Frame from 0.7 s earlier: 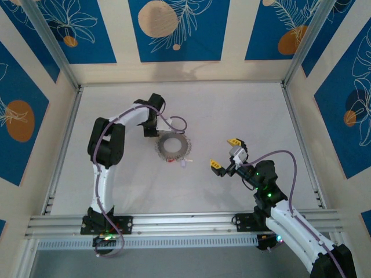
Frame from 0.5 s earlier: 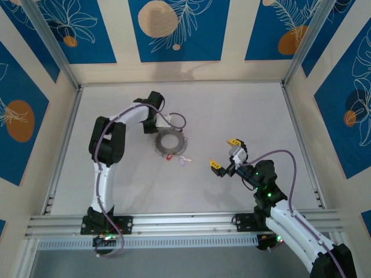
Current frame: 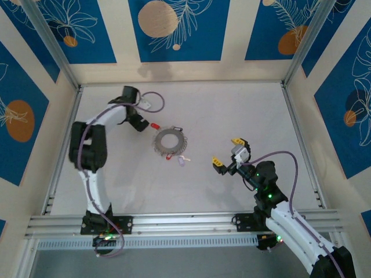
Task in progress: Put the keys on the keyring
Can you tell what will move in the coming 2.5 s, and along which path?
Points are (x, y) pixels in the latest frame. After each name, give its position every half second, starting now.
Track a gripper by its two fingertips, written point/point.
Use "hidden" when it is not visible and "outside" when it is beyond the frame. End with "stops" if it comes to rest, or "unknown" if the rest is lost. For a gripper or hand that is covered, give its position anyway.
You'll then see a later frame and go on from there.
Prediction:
robot's left gripper: (131, 112)/(144, 125) (112, 119)/(133, 126) (116, 135)/(136, 140) (115, 132)/(135, 135) stops
robot's right gripper: (214, 155)/(231, 140) (228, 149)/(248, 141) (231, 147)/(251, 143) (231, 133)/(249, 130) (233, 129)/(251, 127) (233, 130)/(251, 128)

